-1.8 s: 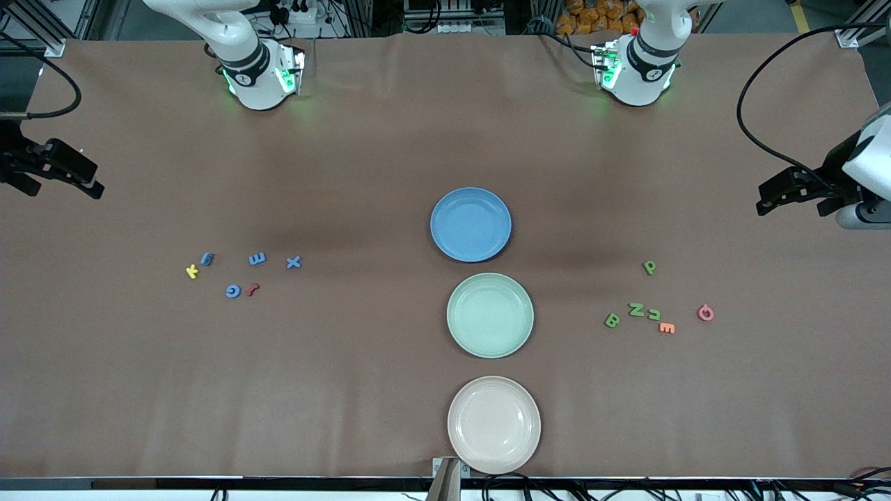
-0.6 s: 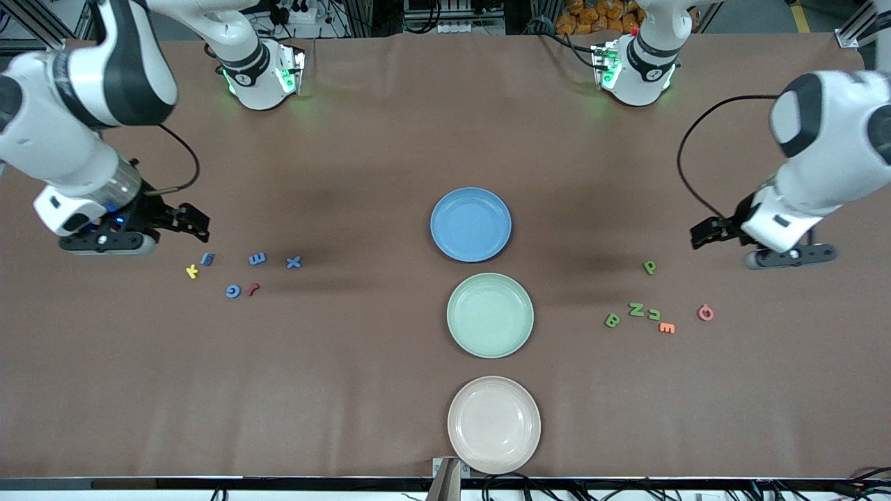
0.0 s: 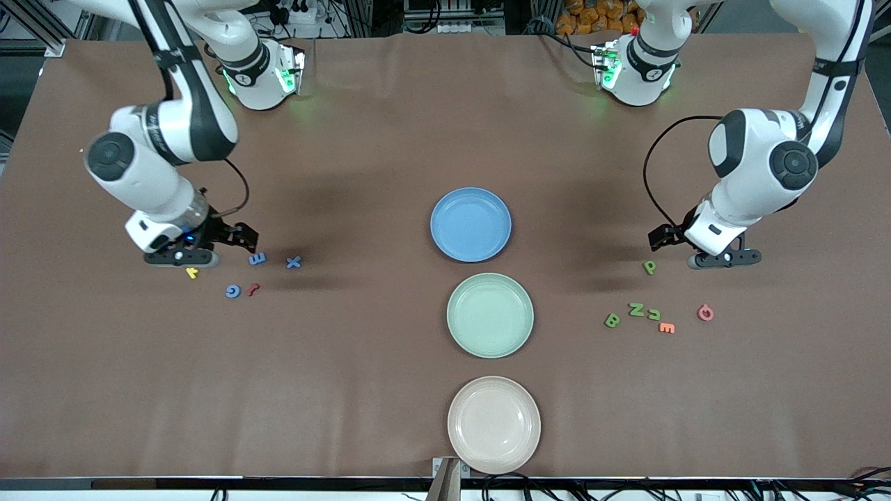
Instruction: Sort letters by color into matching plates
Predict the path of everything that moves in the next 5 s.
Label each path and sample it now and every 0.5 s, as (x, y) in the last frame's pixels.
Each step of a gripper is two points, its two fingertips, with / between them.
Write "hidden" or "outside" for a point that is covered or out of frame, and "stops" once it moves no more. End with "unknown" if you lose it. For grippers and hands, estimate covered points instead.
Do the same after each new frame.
blue letter X: (294, 262) (294, 262) (294, 262) (294, 262) (304, 261) hidden hidden hidden (455, 218) (452, 222) (450, 224)
robot's left gripper: (654, 249)/(692, 246) (643, 254)/(678, 249) (651, 258)/(682, 248) (644, 267)/(674, 253) (650, 281)/(680, 266) (646, 286)/(675, 270) (644, 283)/(675, 271) (648, 283)/(669, 276) (651, 288)/(661, 284) (601, 303)/(610, 298) (517, 306)/(525, 300)
robot's right gripper: (214, 250)/(253, 250) (259, 259)/(292, 257) (276, 261)/(306, 258) (279, 262)/(305, 259) (293, 263)/(306, 261) (347, 249)/(360, 250) (430, 203)/(443, 205) (451, 198)/(464, 200) (435, 216)/(465, 226) (338, 260)/(374, 271) (237, 266)/(272, 267)

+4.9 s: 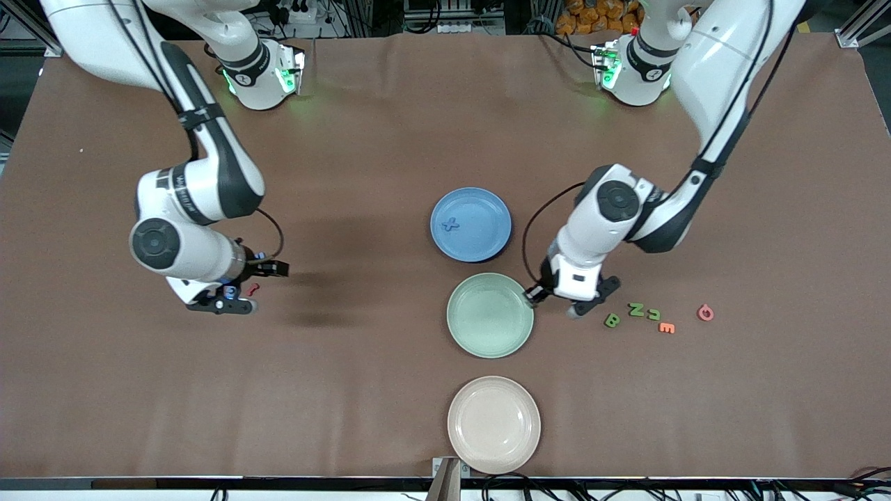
blue letter E: (258, 259) (258, 259) (258, 259) (259, 259) (260, 259) (300, 246) (370, 223) (437, 202) (464, 200) stops
green letter B: (611, 320) hidden hidden hidden hidden hidden hidden hidden hidden hidden (472, 292)
robot's left gripper: (533, 305)/(541, 299) (499, 315)/(514, 301) (558, 330)/(582, 304) (593, 328)/(614, 299) (597, 328)/(617, 300) (600, 334)/(619, 305) (605, 329)/(612, 319) (586, 331)/(594, 321) (509, 310)/(517, 300) (512, 323)/(532, 296) (596, 332)/(619, 303)
robot's right gripper: (249, 270)/(285, 273) (229, 259)/(261, 255) (236, 257)/(263, 252) (242, 258)/(266, 253) (248, 259)/(267, 255) (263, 255)/(279, 253) (349, 231)/(366, 232) (430, 196)/(445, 200) (452, 195)/(474, 204) (391, 231)/(424, 246) (255, 273)/(291, 283)

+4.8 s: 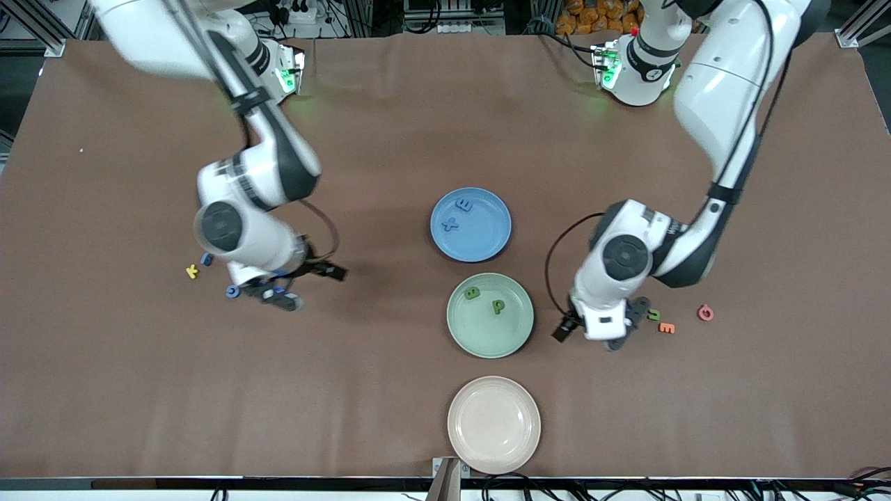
blue letter G: (232, 291) (232, 291) (232, 291) (233, 291) (234, 290) (235, 289) (244, 286) (324, 259) (404, 233) (473, 212) (475, 228)
green letter N: hidden hidden hidden (636, 309) (634, 313) (632, 318) (626, 321) (578, 312) (530, 304) (489, 296) (489, 296)
robot's left gripper: (563, 334)/(585, 304) (622, 326)/(639, 295) (640, 333)/(642, 296) (642, 339)/(643, 302) (637, 336)/(639, 300) (637, 332)/(638, 309) (625, 334)/(626, 321) (531, 316)/(534, 303) (526, 323)/(532, 297) (627, 348)/(633, 312) (655, 345)/(658, 309)
robot's right gripper: (303, 262)/(338, 275) (208, 279)/(244, 288) (198, 281)/(232, 288) (212, 283)/(236, 288) (218, 287)/(240, 291) (224, 289)/(237, 291) (231, 285)/(244, 287) (325, 256)/(338, 260) (420, 214)/(431, 220) (461, 207)/(472, 214) (422, 218)/(449, 238)

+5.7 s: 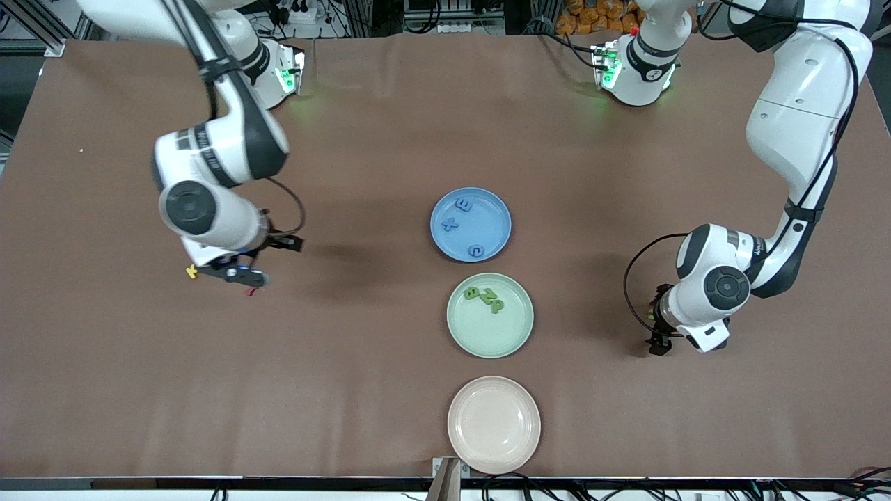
small blue letter: hidden hidden hidden (207, 259) (213, 259) (219, 260) (263, 257) (371, 241) hidden hidden (479, 234)
small green letter: (654, 315) (628, 318) (602, 322) (572, 323) (528, 319) (483, 315) (459, 313) stops
robot's left gripper: (651, 342)/(654, 307) (658, 334)/(659, 319) (649, 335)/(651, 323) (551, 321)/(556, 309) (502, 311)/(510, 295) (586, 351)/(599, 317) (630, 330)/(661, 307) (670, 295)/(708, 283) (664, 278)/(703, 267) (686, 264)/(729, 254) (733, 232)/(784, 226)
robot's right gripper: (260, 235)/(296, 245) (193, 238)/(226, 248) (180, 248)/(207, 256) (188, 255)/(210, 260) (199, 261)/(212, 264) (211, 263)/(215, 264) (255, 264)/(259, 265) (367, 241)/(370, 243) (444, 230)/(447, 232) (476, 208)/(482, 216) (446, 214)/(468, 241)

